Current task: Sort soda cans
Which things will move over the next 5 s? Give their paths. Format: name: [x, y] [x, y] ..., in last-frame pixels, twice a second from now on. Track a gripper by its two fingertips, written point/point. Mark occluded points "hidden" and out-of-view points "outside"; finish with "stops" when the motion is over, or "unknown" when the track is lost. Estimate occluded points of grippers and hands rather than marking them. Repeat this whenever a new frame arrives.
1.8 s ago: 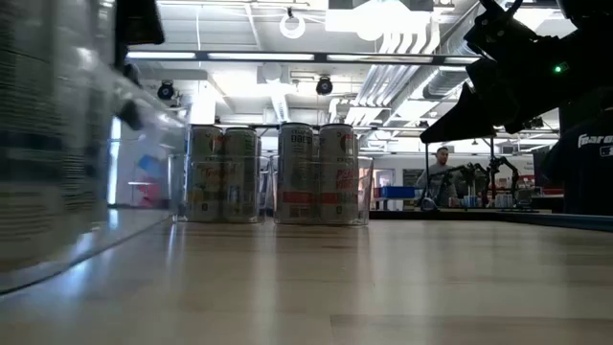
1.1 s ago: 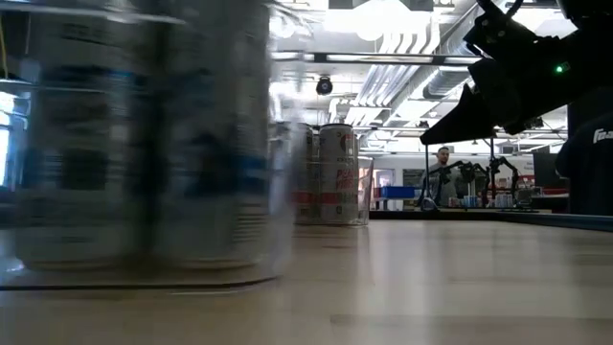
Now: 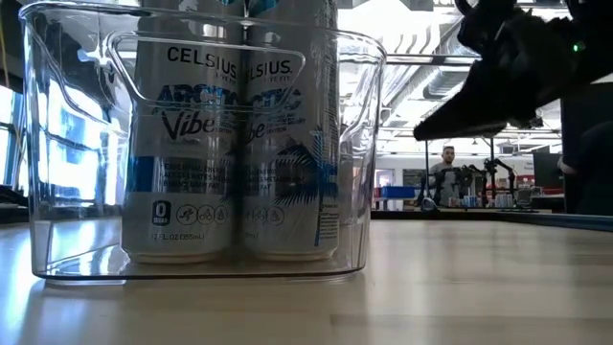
clear bin of blue Arctic Vibe cans: [201, 144] [201, 144] [201, 144] [201, 144] [282, 151] [363, 157] [447, 163] [502, 165] [490, 169] [473, 179] [453, 183]
robot's left gripper: [265, 103]/[266, 96] outside outside [81, 102]/[65, 86] [125, 149]/[113, 133] [182, 138]/[178, 126] stops
robot's right gripper: [415, 138]/[415, 140] outside/[369, 26] outside [362, 47]/[332, 65] [340, 73]/[334, 77] [385, 94]/[384, 94] [556, 80]/[556, 80] [611, 98]/[611, 98] [561, 89]/[561, 89] [553, 135]/[553, 135] [520, 146]/[515, 144]

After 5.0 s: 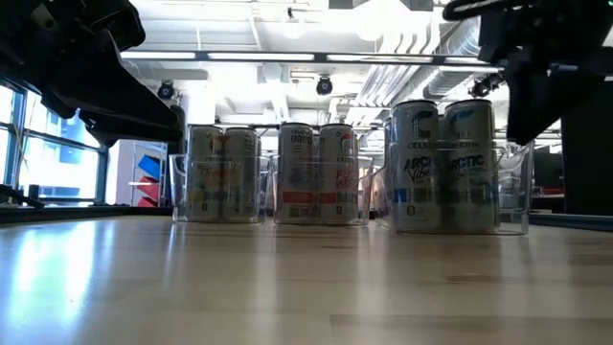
clear bin of blue Arctic Vibe cans: [453, 183] [453, 183] [453, 183] [446, 184] [428, 187] [425, 188] [425, 188] [424, 188] stops
robot's left gripper: [183, 137]/[179, 124] [183, 137]/[179, 124] [183, 137]/[178, 125] [191, 139]/[188, 128] [191, 139]/[188, 128] [191, 139]/[188, 128] [133, 164]/[133, 157] [108, 219]/[115, 216] [133, 204]/[138, 199] [136, 201]/[141, 196] [136, 197]/[138, 191]
robot's right gripper: [520, 146]/[515, 144] [527, 87]/[513, 88] [580, 95]/[567, 102] [517, 210]/[518, 210] [478, 207]/[478, 207] [441, 197]/[441, 197] [477, 172]/[477, 172] [522, 200]/[522, 200] [484, 185]/[484, 185] [470, 184]/[470, 184] [501, 154]/[501, 154]

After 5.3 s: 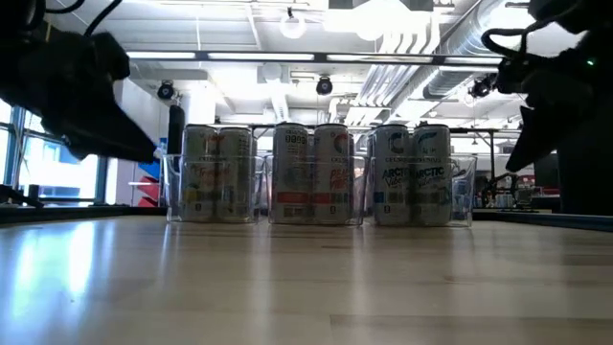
robot's left gripper: [154, 163]/[154, 154] [165, 158]/[171, 154] [171, 162]/[180, 160] [171, 162]/[178, 160] [176, 77]/[175, 66] [185, 118]/[185, 120] [208, 168]/[214, 173] [212, 169]/[219, 175] [206, 118]/[209, 118] [177, 76]/[178, 72] [177, 79]/[178, 76]
robot's right gripper: [511, 169]/[511, 169] [467, 174]/[467, 174] [471, 183]/[471, 183] [469, 190]/[469, 190] [421, 91]/[421, 91] [327, 135]/[327, 135] [311, 176]/[311, 176] [313, 182]/[313, 182] [316, 91]/[316, 91] outside [465, 22]/[465, 22]

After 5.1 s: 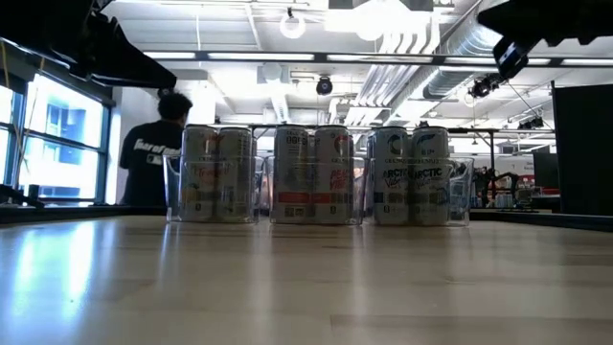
robot's left gripper: [176, 82]/[177, 79] [173, 91]/[174, 88] [168, 101]/[170, 98] [168, 101]/[170, 98] [189, 38]/[187, 27] [142, 4]/[142, 3] [142, 49]/[142, 49] [141, 77]/[141, 77] stops
robot's right gripper: [473, 21]/[473, 21] [499, 8]/[499, 8] [516, 9]/[516, 9] [513, 58]/[513, 58] [518, 66]/[518, 66] stops

